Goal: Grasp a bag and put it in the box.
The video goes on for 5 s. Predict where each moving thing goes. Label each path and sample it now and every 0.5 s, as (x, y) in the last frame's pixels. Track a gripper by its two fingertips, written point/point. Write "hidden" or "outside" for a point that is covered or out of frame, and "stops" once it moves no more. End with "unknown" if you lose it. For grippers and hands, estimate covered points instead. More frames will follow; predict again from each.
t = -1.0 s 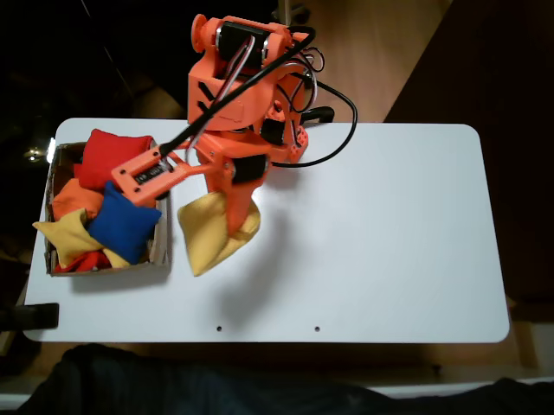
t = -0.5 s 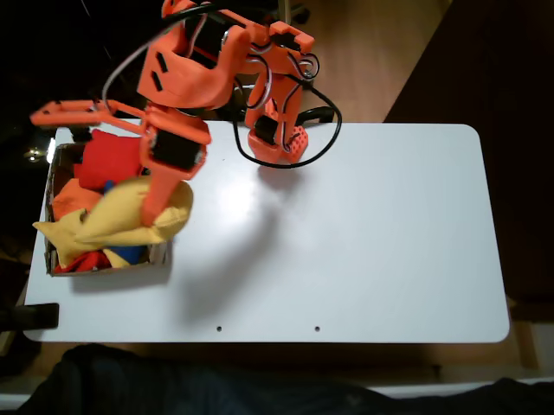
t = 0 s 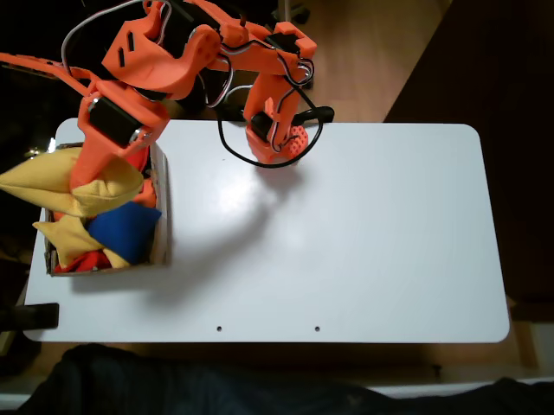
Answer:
yellow bean bag: (76, 182) (36, 167) (25, 168) (32, 165) (37, 168) (49, 175) (62, 182) (67, 186) (71, 194) (80, 208) (80, 207)
gripper: (88, 188)/(77, 192) (28, 172)/(12, 172) (15, 174)/outside (23, 171)/(8, 171) (32, 173)/(17, 175) (57, 182)/(45, 185) (66, 189)/(55, 192) (74, 192)/(63, 197) (79, 195)/(66, 203) (73, 194)/(51, 205) (65, 191)/(29, 205)

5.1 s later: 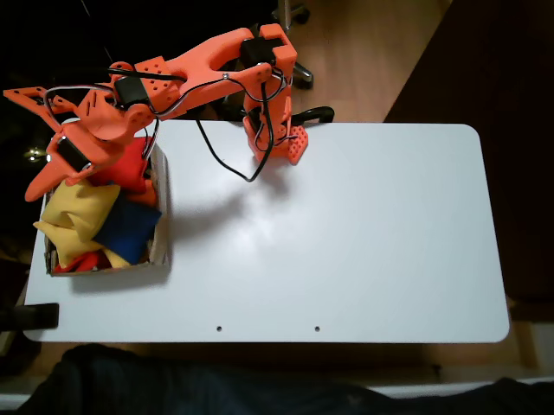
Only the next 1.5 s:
gripper: (63, 190)/(23, 204) (62, 185)/(6, 197) (80, 188)/(19, 198) (135, 206)/(76, 221)

